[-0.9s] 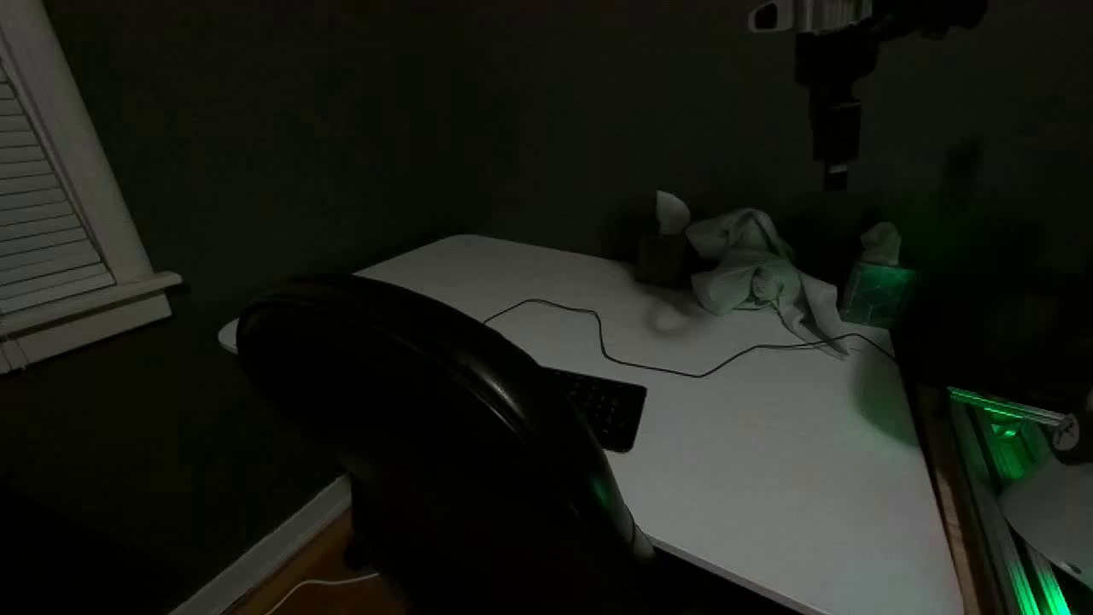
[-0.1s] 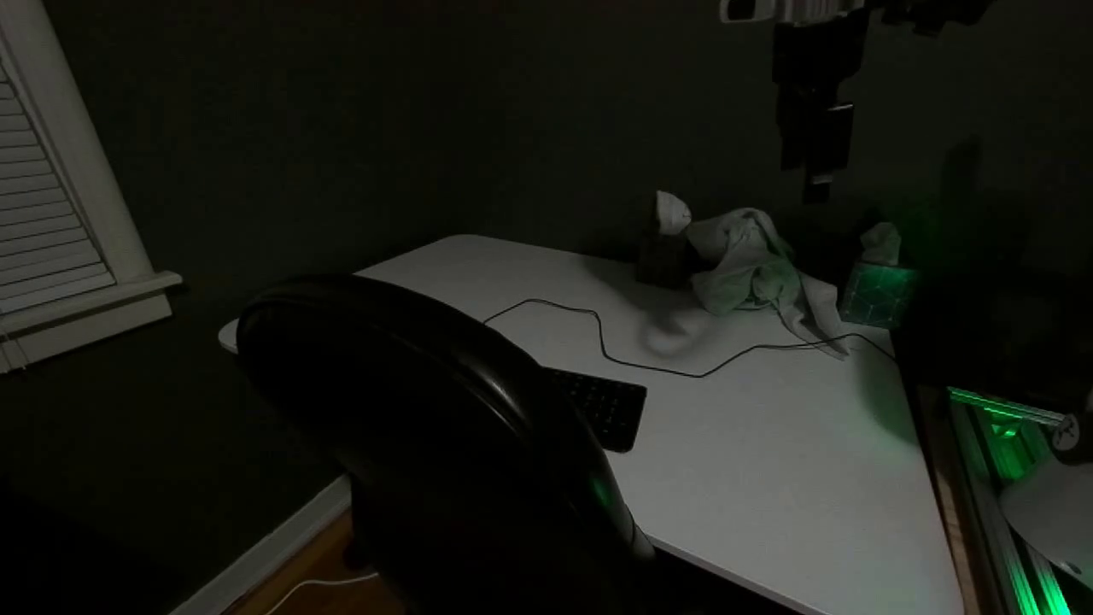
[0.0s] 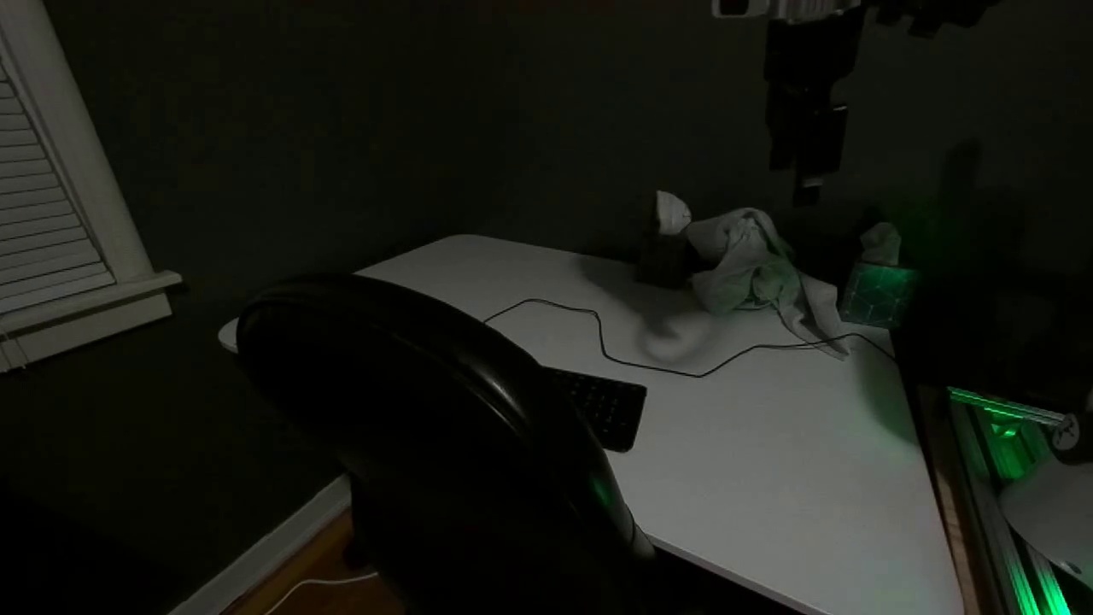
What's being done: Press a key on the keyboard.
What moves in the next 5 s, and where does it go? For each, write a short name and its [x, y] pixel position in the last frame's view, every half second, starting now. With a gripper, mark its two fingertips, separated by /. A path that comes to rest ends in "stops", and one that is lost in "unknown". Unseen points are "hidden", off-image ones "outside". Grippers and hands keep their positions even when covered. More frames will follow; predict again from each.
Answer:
gripper: [780, 169]/[803, 203] [697, 202]/[720, 243] [664, 259]/[691, 303] [662, 252]/[688, 296] [648, 288]/[673, 327] [640, 348]/[648, 360] [643, 378]/[643, 378] [635, 392]/[635, 392] [635, 399]/[635, 400] stops

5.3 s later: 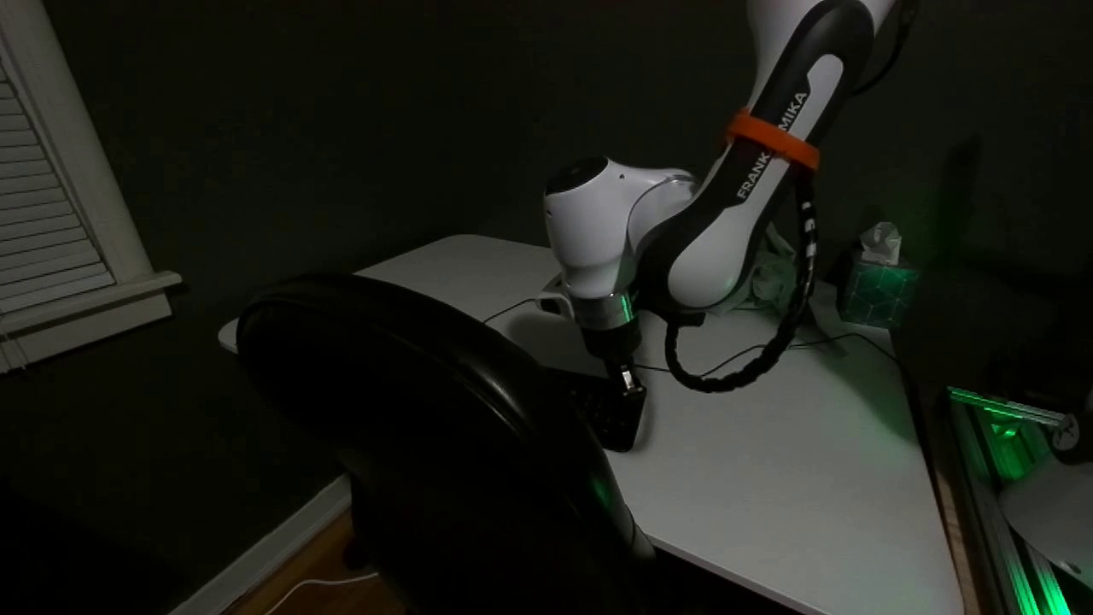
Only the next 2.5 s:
gripper: [628, 405]/[628, 405] [628, 405]/[628, 405] [627, 378]/[628, 379] [637, 312]/[641, 330] [657, 253]/[643, 278] [669, 243]/[650, 268]

